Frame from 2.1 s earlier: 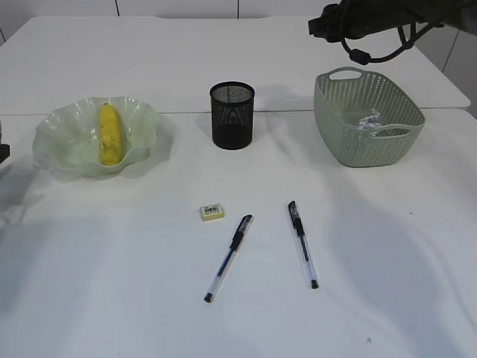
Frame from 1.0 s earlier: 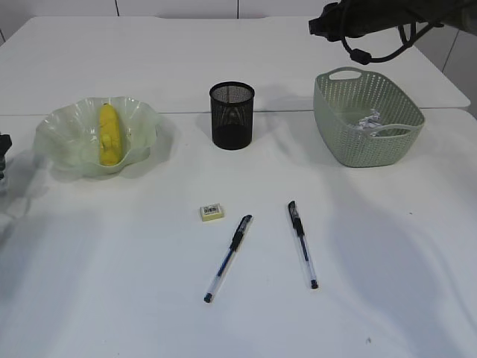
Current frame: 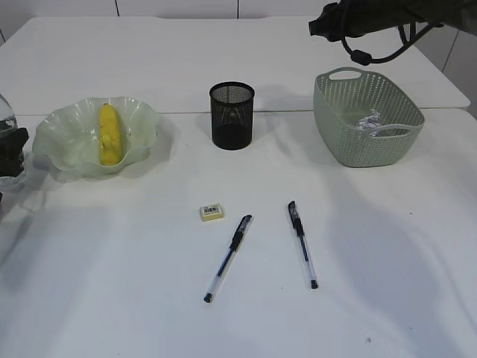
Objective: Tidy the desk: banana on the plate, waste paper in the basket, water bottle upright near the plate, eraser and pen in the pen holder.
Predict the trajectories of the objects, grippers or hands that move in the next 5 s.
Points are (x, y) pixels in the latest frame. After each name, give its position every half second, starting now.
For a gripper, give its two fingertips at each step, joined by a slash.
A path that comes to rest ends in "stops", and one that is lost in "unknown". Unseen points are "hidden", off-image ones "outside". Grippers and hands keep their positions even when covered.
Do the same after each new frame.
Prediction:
robot's left gripper: (14, 137)/(34, 141) (11, 137)/(32, 140) (1, 136)/(22, 138) (1, 135)/(22, 137) (1, 135)/(22, 137) (5, 133)/(26, 135) (6, 132)/(27, 134) (6, 132)/(27, 134) (5, 129)/(27, 132) (8, 141)/(33, 143) (9, 139)/(34, 141)
robot's right gripper: (320, 27)/(334, 23) (320, 27)/(334, 23) (321, 25)/(335, 20) (322, 23)/(336, 19) (322, 23)/(336, 18) (322, 22)/(336, 18) (322, 22)/(337, 17) (322, 21)/(337, 17) (323, 21)/(337, 16) stops

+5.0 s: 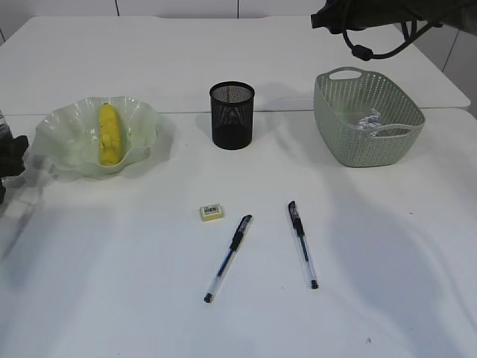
robot's left gripper: (9, 139)/(34, 141) (4, 126)/(31, 128) outside/(24, 115) outside/(20, 88) outside/(12, 74) outside outside outside outside stops
robot's right gripper: (324, 18)/(338, 13) (324, 17)/(338, 13) (324, 17)/(339, 12) (324, 17)/(339, 12) (324, 17)/(339, 12) (322, 21)/(337, 16) (318, 1)/outside outside (286, 27)/(298, 32) (275, 10)/(286, 20) (277, 10)/(288, 19)

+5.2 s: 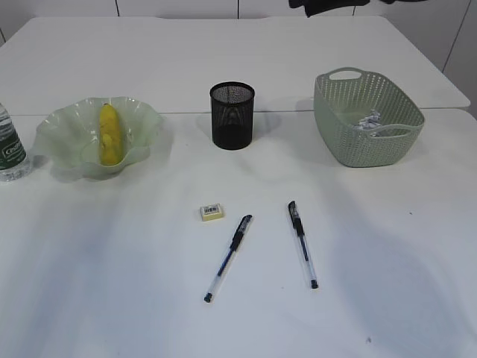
robot's right gripper: (292, 2)/(304, 9) outside outside (299, 68)/(322, 69) (281, 101)/(302, 104) (255, 134)/(276, 136) (227, 181)/(251, 182) (206, 168)/(229, 170) (186, 168)/(207, 171) (199, 178)/(222, 178) (207, 185)/(230, 184)

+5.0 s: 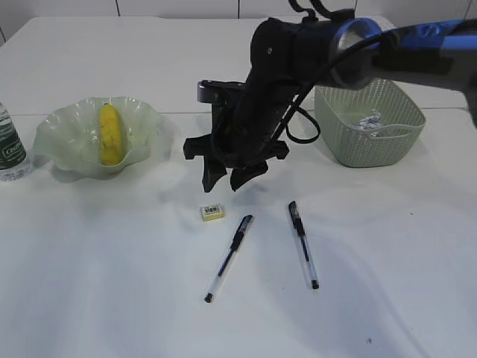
robot's right gripper: (207, 185)/(230, 184) (199, 181)/(221, 180) (204, 192)/(226, 190) (197, 195)/(220, 194) (194, 194)/(220, 193) (195, 207)/(222, 206) (199, 206)/(225, 204) (199, 205)/(225, 203) (195, 207)/(221, 206) (199, 203)/(225, 201) (204, 202)/(230, 200)

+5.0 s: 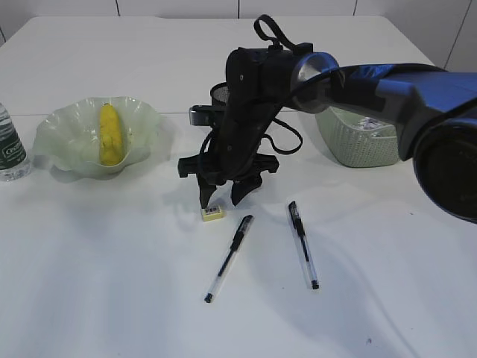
robot's right gripper: (204, 202)/(230, 200) (208, 201)/(233, 199) (205, 205)/(230, 203) (202, 204)/(227, 203) (186, 198)/(211, 200) (191, 198)/(216, 198) (204, 201)/(229, 200) (202, 204)/(227, 203) (192, 212)/(218, 210) (196, 210)/(221, 207) (193, 215)/(218, 213)

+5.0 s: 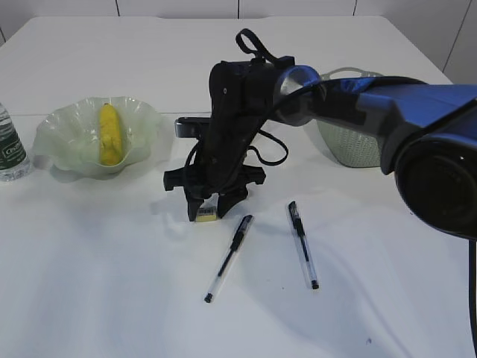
small yellow eraser: (206, 214) (204, 214) (215, 209) (219, 206) (220, 204) (216, 195) (198, 139) (202, 106) (232, 81) (261, 51) (262, 41)
robot's right gripper: (193, 213)/(217, 211) (190, 216)/(215, 214) (205, 212)/(229, 206) (209, 209)/(232, 202) (213, 208)/(229, 204) (209, 197)/(224, 194) (187, 140)/(202, 138) (193, 109)/(209, 106) (223, 79)/(238, 76) (254, 50)/(269, 48) (253, 43)/(267, 42)

